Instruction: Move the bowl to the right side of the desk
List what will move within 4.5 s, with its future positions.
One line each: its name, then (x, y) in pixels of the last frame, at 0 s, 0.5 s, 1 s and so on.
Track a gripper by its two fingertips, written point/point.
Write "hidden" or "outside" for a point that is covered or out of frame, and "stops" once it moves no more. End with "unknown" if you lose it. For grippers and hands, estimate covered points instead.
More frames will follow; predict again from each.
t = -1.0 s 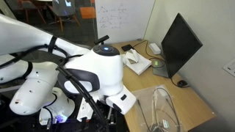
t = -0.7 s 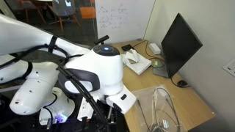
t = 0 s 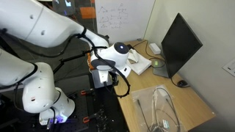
clear glass bowl: hidden hidden (117, 60) (117, 60) (118, 61) (118, 62) hidden (137, 91) stops
gripper: (114, 84)/(111, 74) (116, 76)/(113, 68) (118, 73)/(115, 66) (120, 71)/(117, 65) (119, 70)/(118, 68) (121, 70)/(121, 69) (129, 77)/(128, 76) (136, 89)/(136, 88) (133, 90)/(133, 88) (134, 89)/(134, 85)

